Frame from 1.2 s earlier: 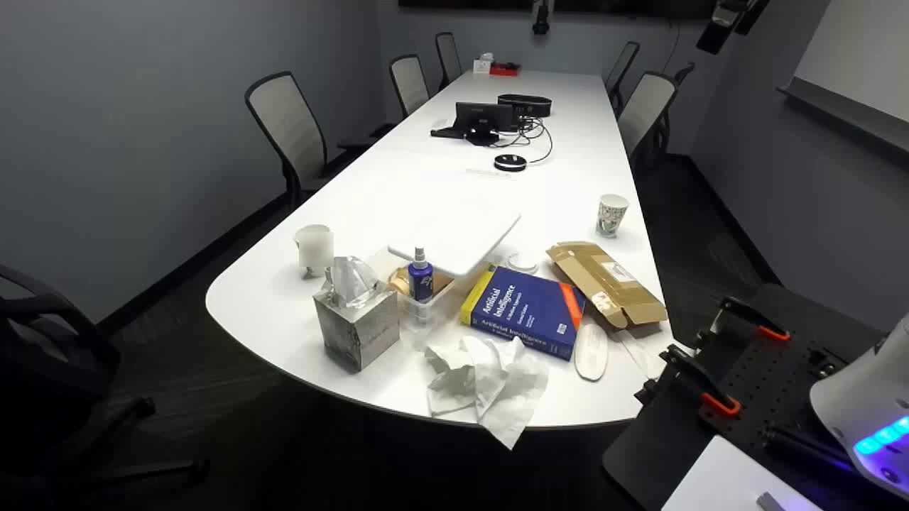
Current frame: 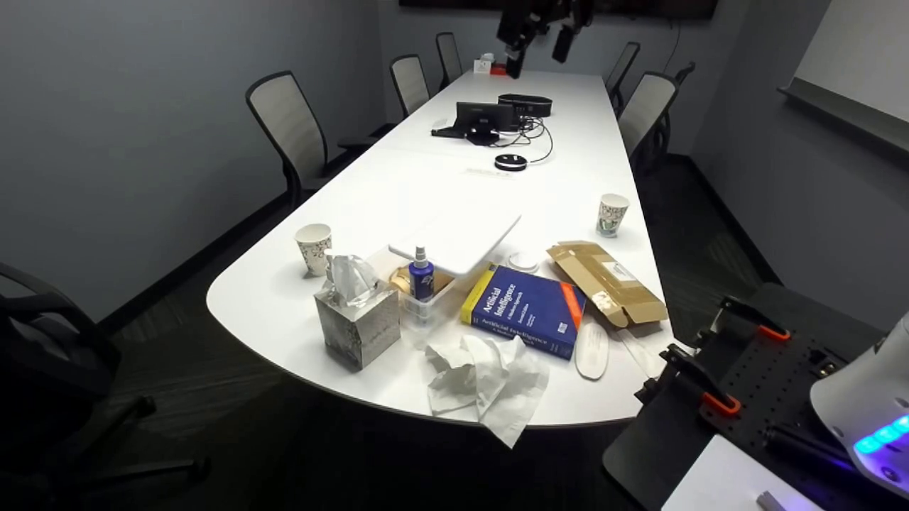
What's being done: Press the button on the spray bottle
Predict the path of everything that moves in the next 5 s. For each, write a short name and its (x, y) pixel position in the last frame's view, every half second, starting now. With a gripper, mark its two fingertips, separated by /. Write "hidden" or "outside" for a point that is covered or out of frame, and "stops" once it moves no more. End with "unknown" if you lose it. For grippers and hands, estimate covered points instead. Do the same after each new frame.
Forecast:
gripper: (557, 60)/(514, 74) (474, 125)/(436, 137) (431, 186)/(393, 197) (427, 211)/(413, 217) (425, 237)/(425, 237) (421, 239)/(421, 240) (419, 241)/(418, 241) (417, 247)/(417, 247) (420, 248)/(419, 248) stops

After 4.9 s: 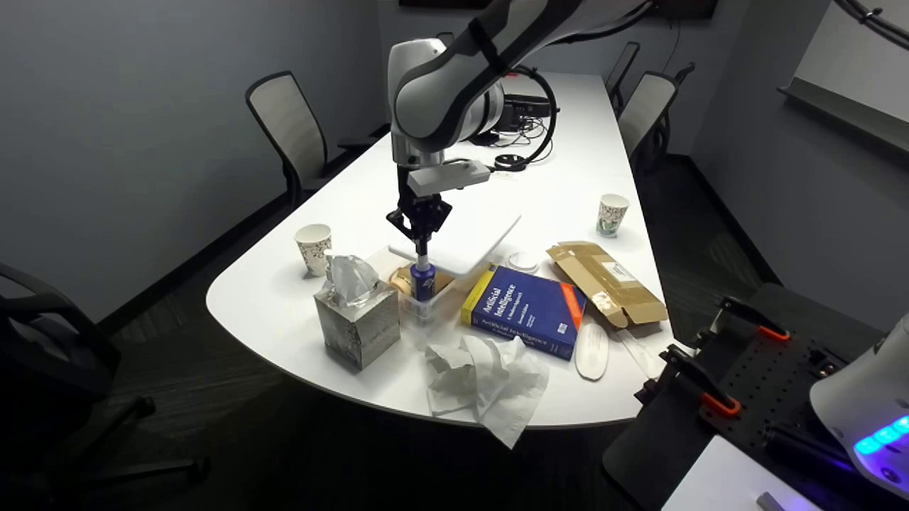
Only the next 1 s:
gripper: (421, 254)/(421, 254) (426, 238)/(425, 238) (422, 192)/(413, 194)

